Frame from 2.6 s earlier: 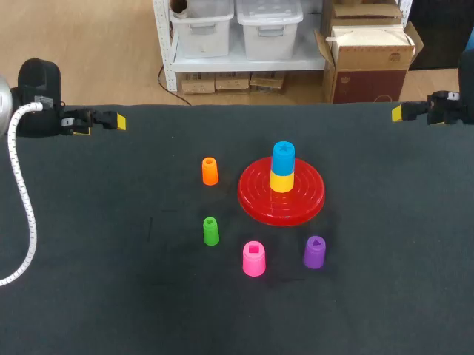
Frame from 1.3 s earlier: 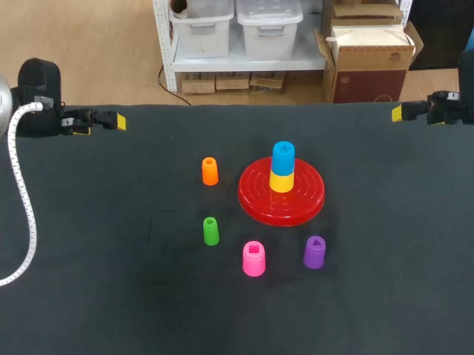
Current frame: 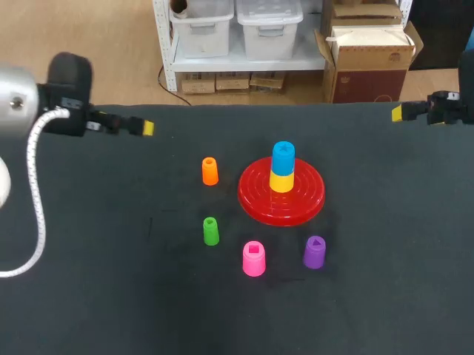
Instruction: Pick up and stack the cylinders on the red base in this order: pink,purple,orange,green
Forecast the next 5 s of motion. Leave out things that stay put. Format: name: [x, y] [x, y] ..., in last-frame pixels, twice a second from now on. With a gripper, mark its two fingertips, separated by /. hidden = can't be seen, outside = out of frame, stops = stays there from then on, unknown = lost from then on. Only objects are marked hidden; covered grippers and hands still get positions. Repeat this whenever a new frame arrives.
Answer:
robot's left gripper: [114, 125]/[148, 131] [150, 139]/[175, 166] [145, 143]/[155, 177] [136, 148]/[142, 183] stops
robot's right gripper: [395, 117]/[429, 120] [395, 117]/[429, 120] [395, 117]/[429, 120] [395, 117]/[429, 120] [395, 117]/[429, 120] [395, 117]/[429, 120] [379, 123]/[412, 120] [328, 163]/[356, 139] [295, 201]/[309, 163] [278, 203]/[292, 168] [303, 216]/[307, 179]

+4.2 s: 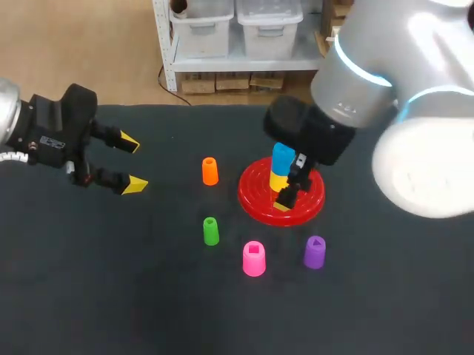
pink cylinder: [254, 259] [254, 259] [254, 259] [254, 259] [254, 259] [254, 259] [254, 251] [255, 241] [275, 197] [301, 138] [288, 136]
robot's right gripper: [280, 206]/[295, 170] [278, 203]/[292, 168] [312, 230]/[307, 192] [288, 238]/[269, 200] [265, 265]/[245, 227] [264, 272]/[248, 234] [260, 267]/[250, 242] [256, 260]/[250, 245] [274, 197]/[271, 181] [301, 135]/[298, 121] [288, 132]/[284, 119]

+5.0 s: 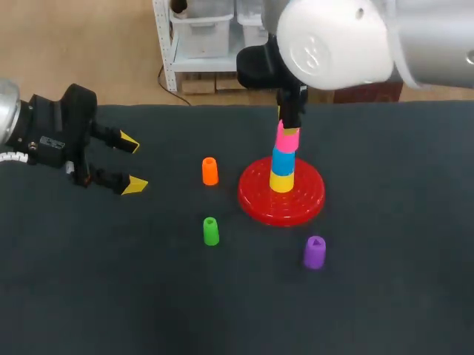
purple cylinder: [315, 252] [315, 252] [315, 252] [315, 252] [315, 252] [315, 252] [315, 252] [315, 252] [315, 252] [315, 249] [321, 171]
robot's right gripper: [288, 132]/[284, 119] [286, 136]/[283, 124] [286, 137]/[283, 125] [279, 138]/[275, 123] [290, 144]/[276, 107] [289, 188]/[273, 147] [320, 240]/[307, 199] [322, 258]/[317, 216] [318, 256]/[313, 222] [318, 250]/[316, 236] [327, 170]/[324, 155]

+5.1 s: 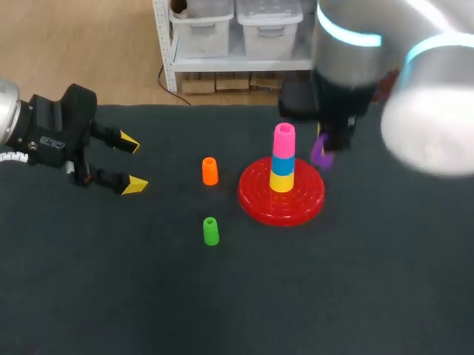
purple cylinder: [323, 152] [300, 124] [291, 118] [287, 119] [287, 122] [284, 121] [285, 121] [285, 121] hidden hidden hidden
robot's right gripper: [327, 147]/[324, 131] [299, 111]/[293, 97] [295, 114]/[290, 103] [290, 115]/[284, 104] [289, 119]/[284, 110] [285, 116]/[275, 95] [261, 131]/[241, 98] [228, 161]/[212, 133] [215, 169]/[201, 143] [213, 175]/[202, 149] [213, 169]/[207, 156]

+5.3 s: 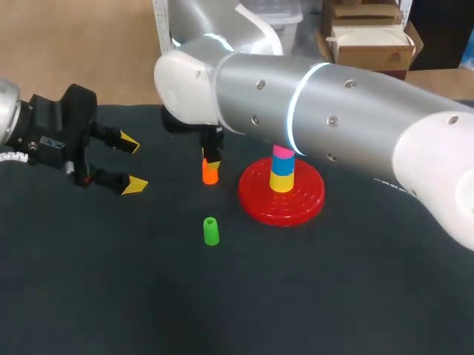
orange cylinder: [210, 170] [232, 122] [277, 96] [295, 103] [289, 94] [286, 89] [289, 93] [289, 95] [287, 95] [286, 98] [285, 100]
robot's right gripper: [212, 167]/[208, 158] [224, 111]/[220, 102] [291, 85]/[286, 79] [301, 93]/[296, 86] [291, 87]/[287, 77] [289, 84]/[284, 73] [295, 88]/[290, 77] [294, 86]/[289, 76] [293, 90]/[287, 81] [295, 87]/[289, 78] [295, 91]/[289, 82]

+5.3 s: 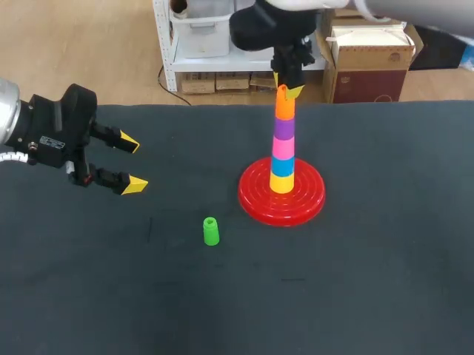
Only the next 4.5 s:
green cylinder: [211, 231] [211, 231] [211, 231] [211, 231] [211, 231] [211, 231] [211, 231] [211, 231] [211, 231] [215, 216]
robot's right gripper: [290, 96]/[283, 87] [294, 101]/[284, 88] [283, 86]/[263, 54] [246, 170]/[219, 138] [228, 208]/[213, 172] [223, 231]/[211, 194] [214, 233]/[205, 205] [215, 232]/[208, 212] [213, 231]/[207, 216] [211, 222]/[208, 212]

